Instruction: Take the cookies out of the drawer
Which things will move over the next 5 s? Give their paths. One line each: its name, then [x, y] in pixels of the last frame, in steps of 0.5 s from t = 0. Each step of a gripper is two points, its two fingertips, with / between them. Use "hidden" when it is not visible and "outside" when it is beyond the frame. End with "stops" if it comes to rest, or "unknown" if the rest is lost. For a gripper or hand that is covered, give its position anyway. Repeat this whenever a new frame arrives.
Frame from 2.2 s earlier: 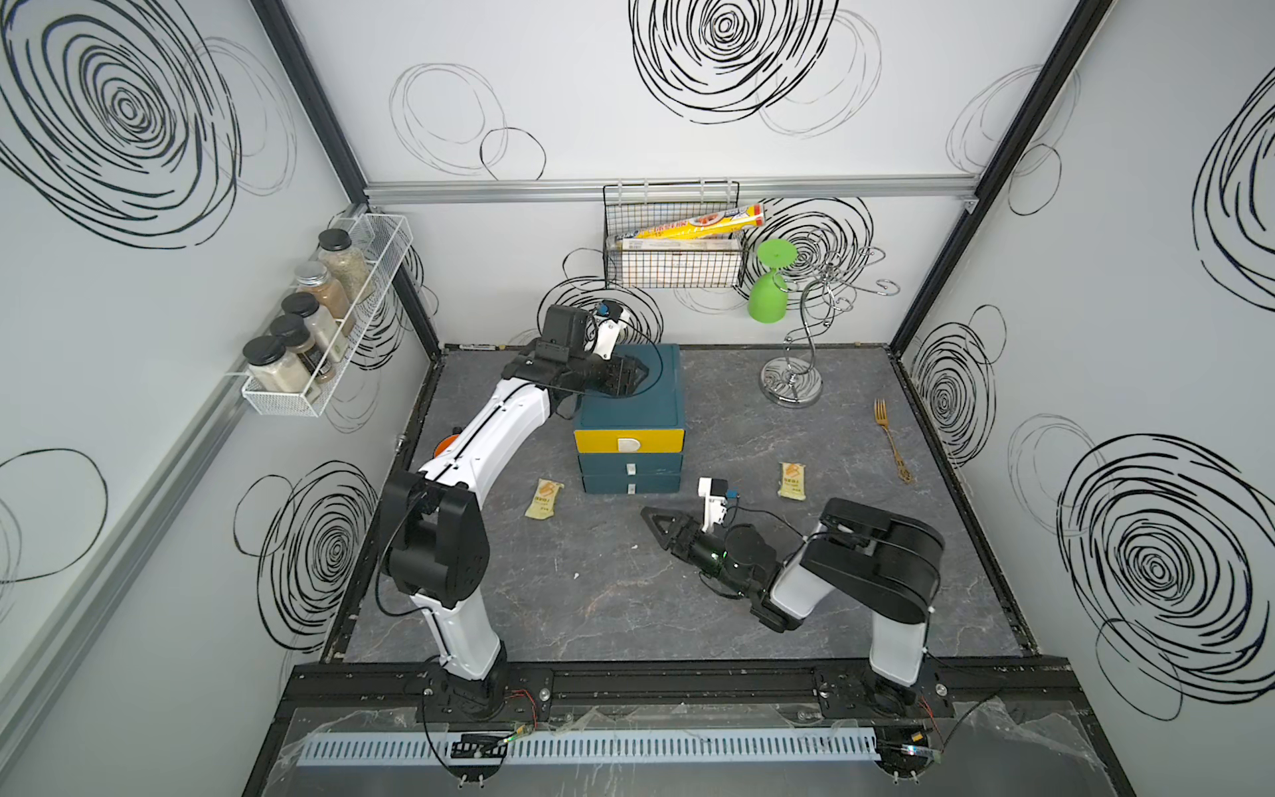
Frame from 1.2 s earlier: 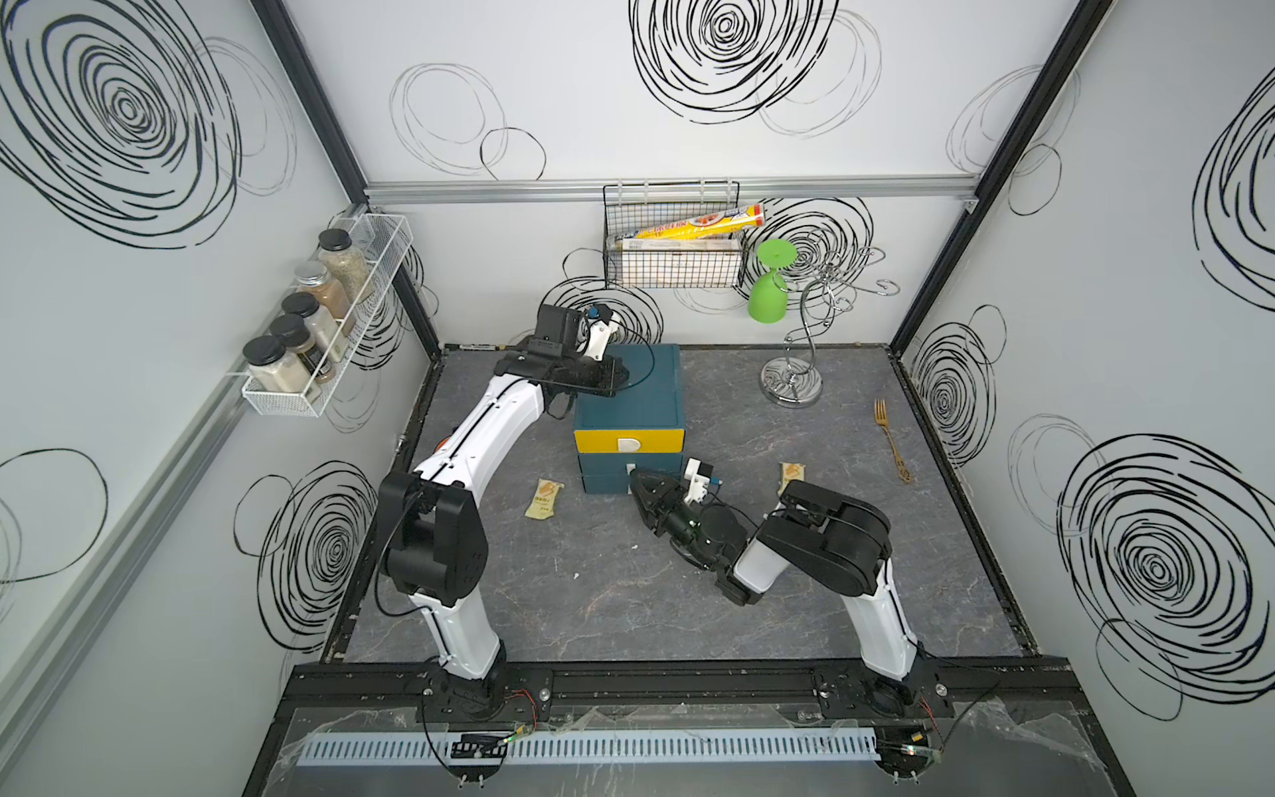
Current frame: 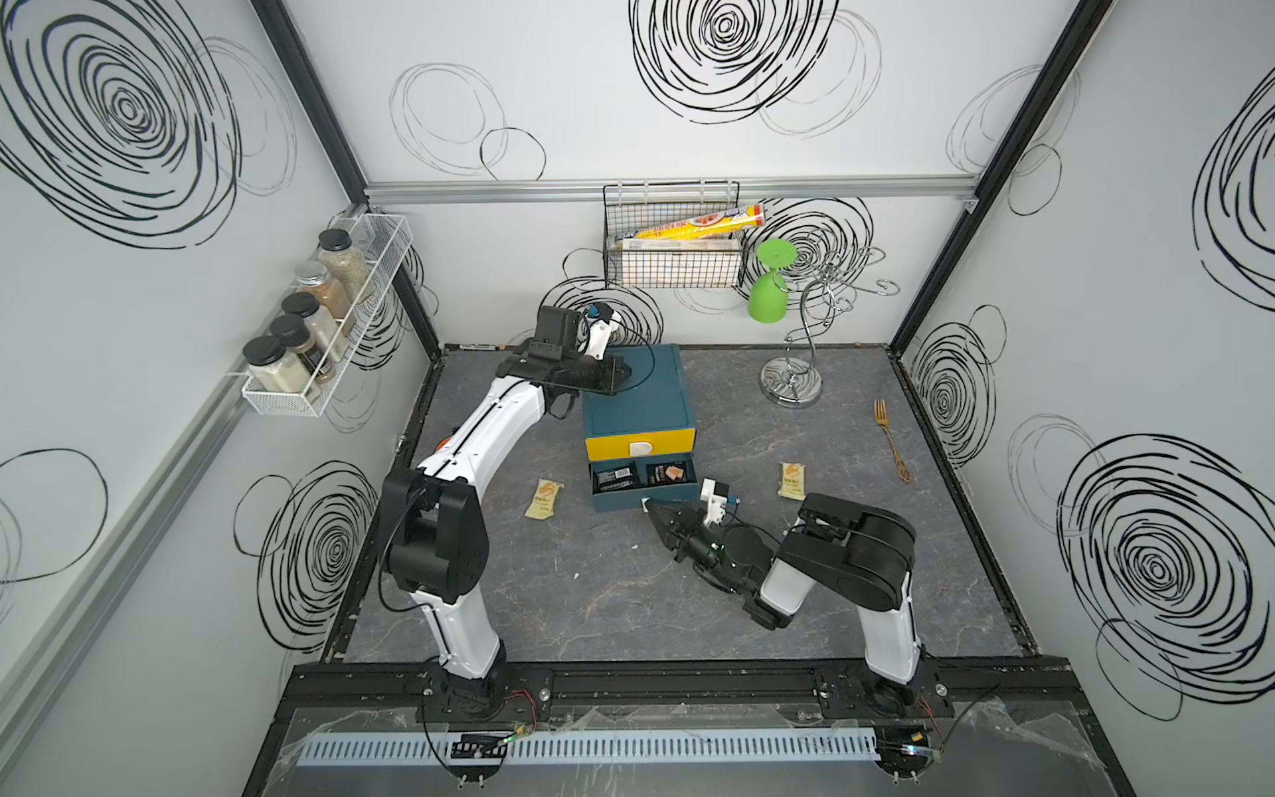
black cookie packet: [669, 472] [669, 504] stops
black cookie packet: [616, 476] [614, 508] [616, 518] stops
right gripper: [645, 502]/[651, 510] [643, 534]/[647, 542] [645, 548]/[649, 556] [668, 561]/[674, 579] [712, 507]/[721, 542] [725, 436]/[746, 479] [664, 490]/[698, 507] [659, 513]/[695, 520] stops

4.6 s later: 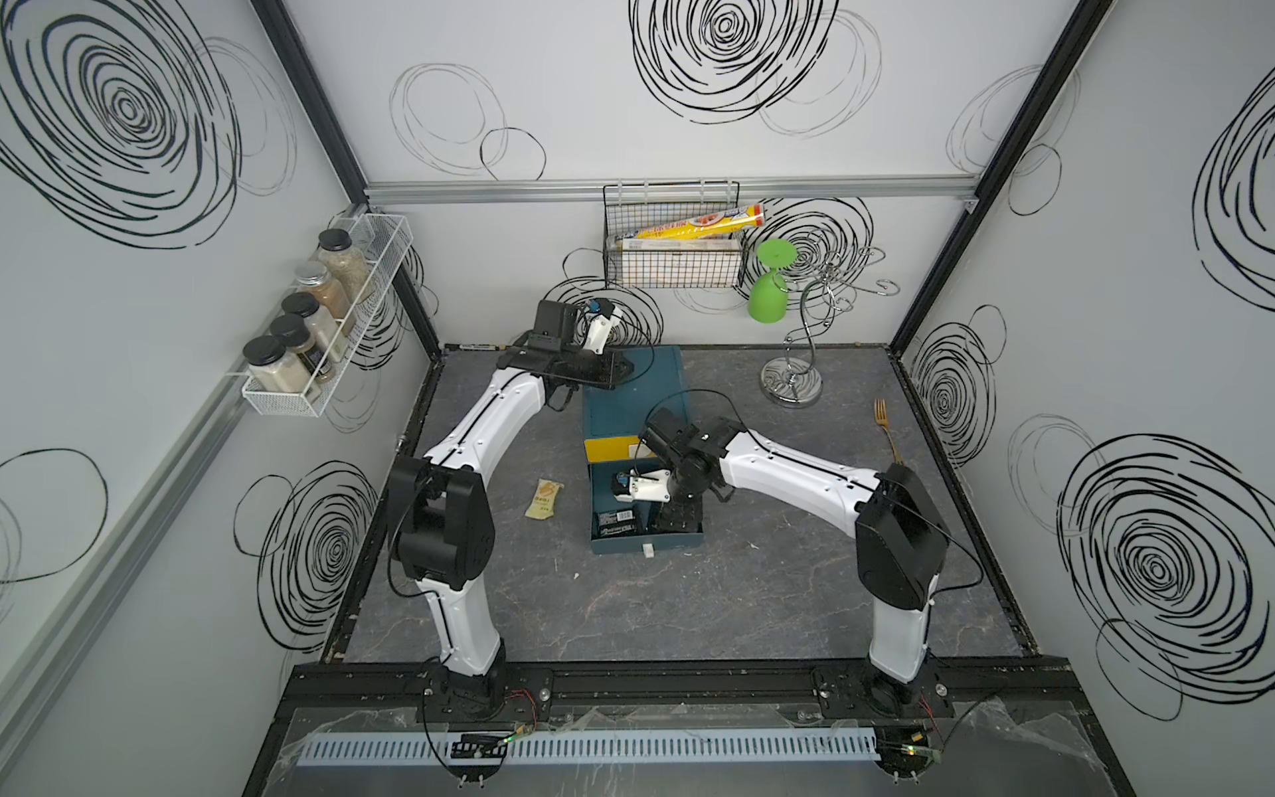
black cookie packet: [673, 516] [677, 508] [682, 499] [695, 479] [706, 458] stops
left gripper: [632, 367]/[624, 385] [628, 366]/[620, 383] [626, 365]/[618, 383] [626, 365]/[618, 383] [626, 365]/[618, 383] [630, 359]/[620, 375] [632, 356]/[622, 379] [636, 438]/[621, 457] [641, 522]/[615, 531] stops
right gripper: [661, 520]/[687, 522] [665, 510]/[690, 512] [669, 499]/[694, 501] [708, 469]/[735, 482] [743, 446]/[769, 468] [741, 420]/[759, 443] [718, 387]/[733, 411] [689, 380]/[706, 401] [672, 380]/[692, 400] stops

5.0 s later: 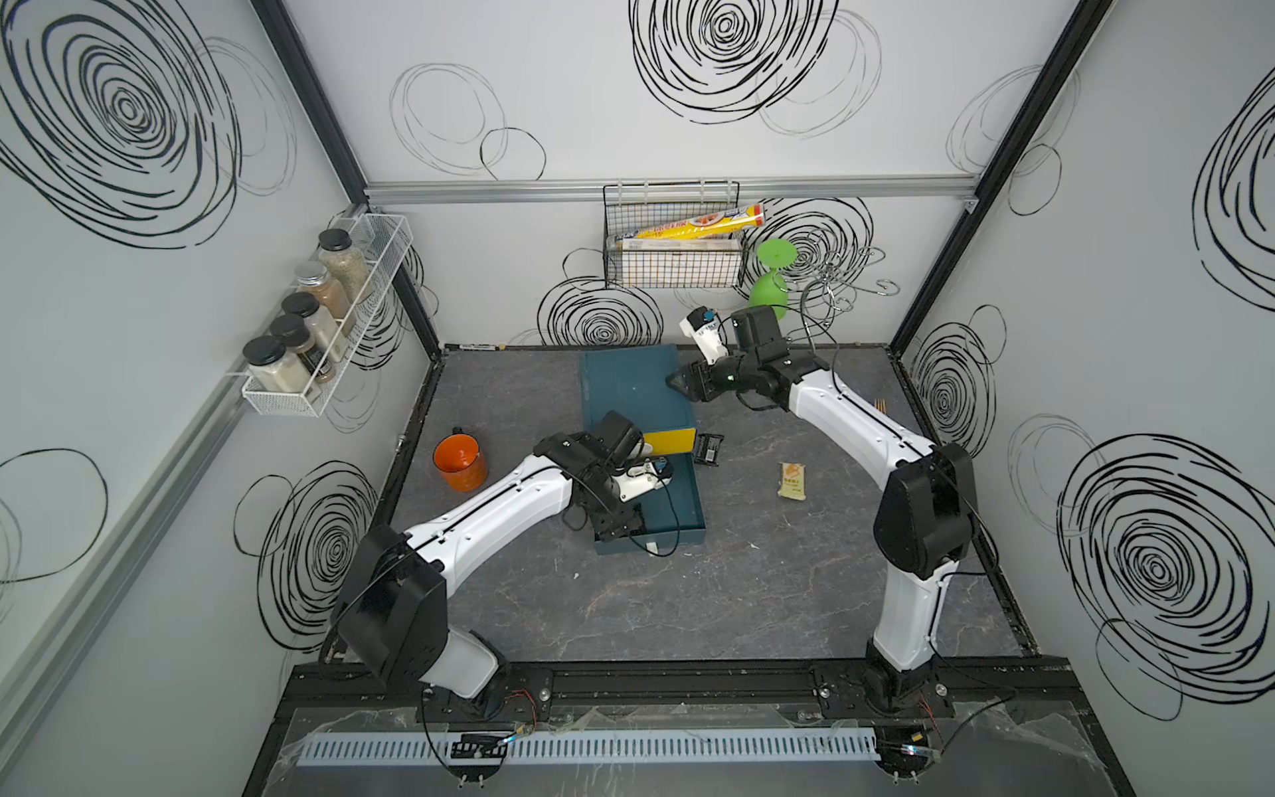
teal drawer with white tab: [647, 502] [649, 500] [649, 500] [649, 500] [649, 499] [643, 493] [637, 488] [637, 488] [635, 487] [628, 483] [627, 477]
black cookie packet: [620, 520] [622, 520] [623, 513] [624, 506] [626, 503] [625, 499] [623, 491] stops
left gripper: [635, 528]/[606, 534] [637, 522]/[608, 528] [636, 513]/[611, 520] [636, 504]/[614, 512] [638, 502]/[617, 512] [639, 500]/[617, 509] [637, 492]/[615, 501] stops

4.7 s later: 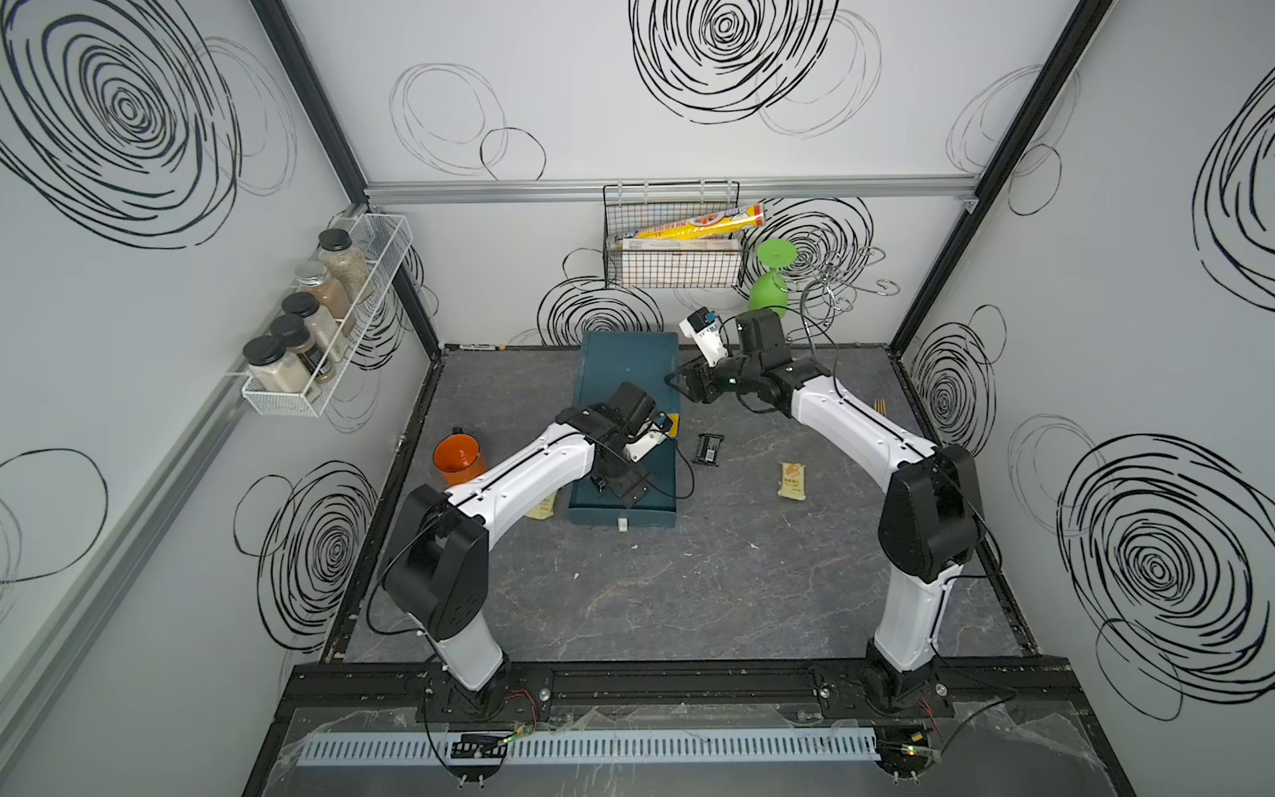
teal and yellow drawer cabinet: [628, 397] [626, 391] [620, 384] [615, 380] [612, 375] [612, 375] [612, 375] [612, 375] [613, 374] [626, 373] [630, 373]
teal drawer with white tab: [624, 480] [629, 475] [633, 469] [635, 464] [635, 458] [635, 458] [635, 458] [635, 458] [636, 458] [649, 454] [649, 454]
black cookie packet: [624, 484] [622, 481] [625, 477] [624, 470] [618, 464] [614, 457] [612, 432] hidden [502, 452] stops
left gripper: [641, 488]/[620, 494] [640, 485]/[618, 492] [643, 479]/[621, 487] [640, 472]/[618, 480] [632, 466]/[610, 472] [627, 461]/[605, 464] [626, 438]/[604, 436] [550, 424]/[536, 440] [526, 441]/[505, 449] [580, 346]/[576, 369] [613, 332]/[607, 354]
right gripper: [665, 379]/[685, 398] [664, 380]/[685, 400] [662, 382]/[685, 402] [664, 388]/[688, 407] [667, 397]/[691, 414] [667, 396]/[691, 414] [667, 395]/[691, 412] [676, 387]/[700, 409] [694, 421]/[716, 445] [703, 490]/[728, 517] [691, 517]/[715, 551]

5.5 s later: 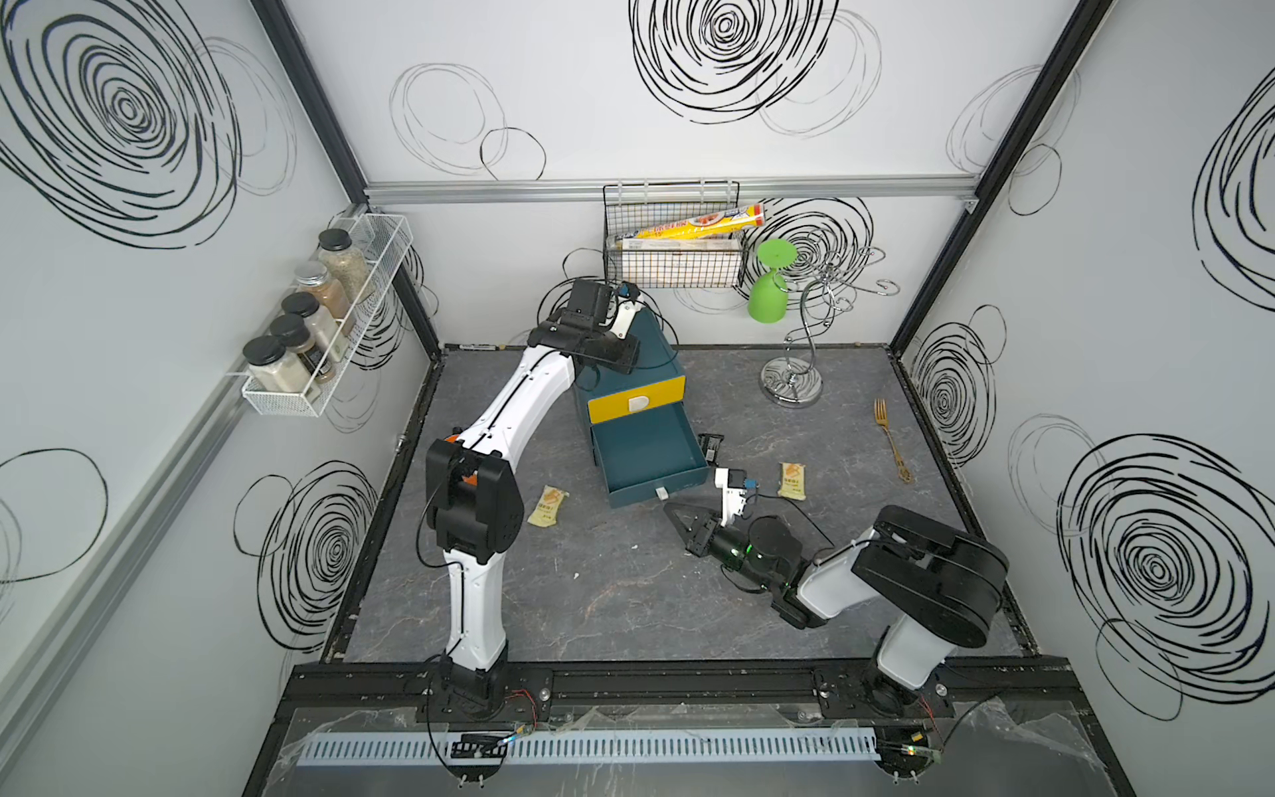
teal drawer with white tab: [649, 454] [649, 452] [647, 444] [639, 431] stops
left gripper: [640, 351]/[630, 373] [641, 357]/[630, 379] [645, 361]/[630, 385] [650, 366]/[632, 391] [651, 370]/[632, 396] stops
right gripper: [665, 504]/[681, 538] [651, 500]/[663, 526] [655, 476]/[667, 508] [638, 446]/[647, 475] [641, 445]/[651, 472] [650, 460]/[664, 486] [642, 455]/[654, 483] [637, 449]/[650, 478] [637, 452]/[650, 475] [637, 445]/[644, 460] [640, 451]/[646, 461]

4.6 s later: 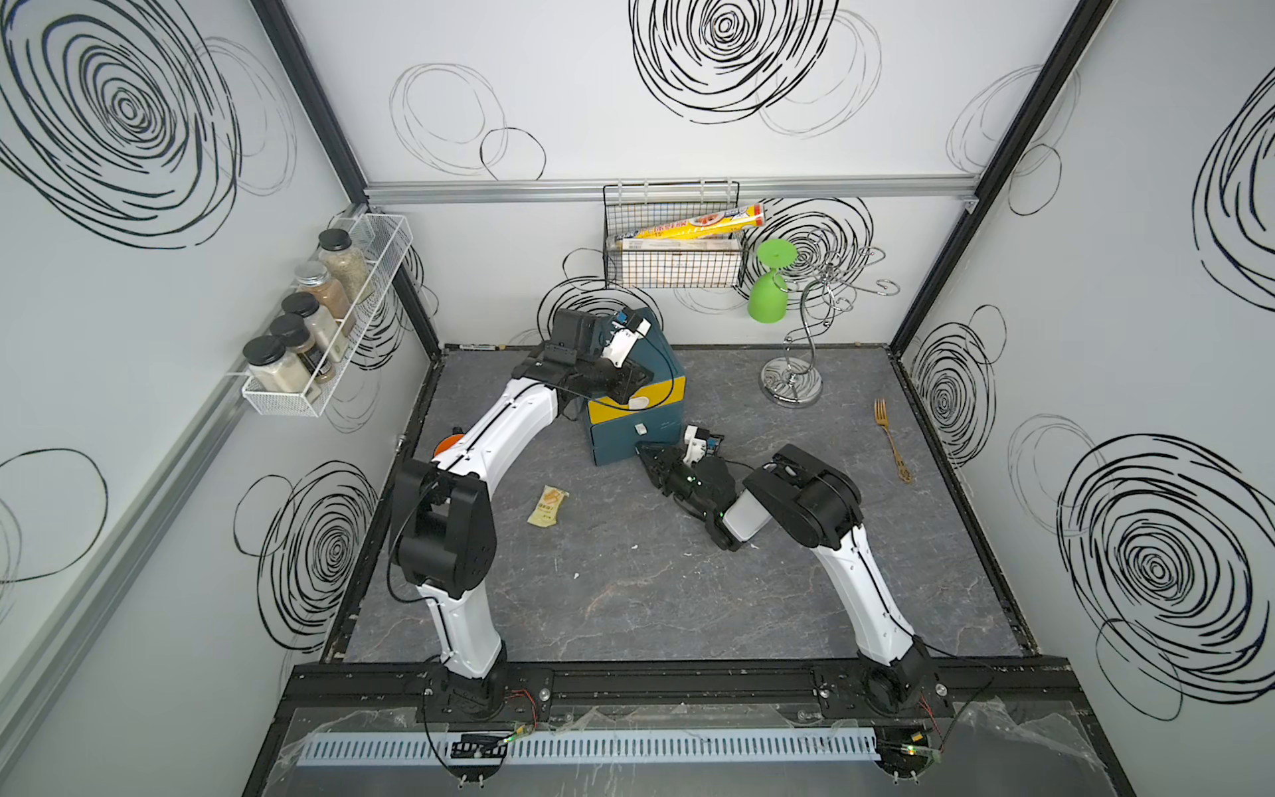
teal drawer with white tab: [637, 448] [639, 452] [645, 469] [643, 481] stops
green cookie packet: hidden hidden [664, 459] [667, 482] [666, 489] [665, 494] [665, 494] [665, 494] [665, 494] [665, 494] hidden
green cookie packet: hidden hidden [628, 475] [629, 493] [627, 500] stops
left gripper: [651, 375]/[628, 400] [649, 376]/[627, 401] [649, 382]/[625, 406] [650, 389]/[624, 415] [655, 394]/[629, 417] [661, 397]/[638, 419] [629, 400]/[614, 427] [598, 459]/[585, 496] [592, 474]/[582, 512] stops
right gripper: [637, 444]/[643, 458] [642, 456]/[648, 466] [651, 491]/[657, 501] [647, 513]/[653, 521] [643, 520]/[649, 528] [653, 526]/[665, 548] [671, 502]/[687, 530] [666, 457]/[689, 480] [655, 485]/[683, 494] [653, 497]/[683, 503] [651, 502]/[681, 506]

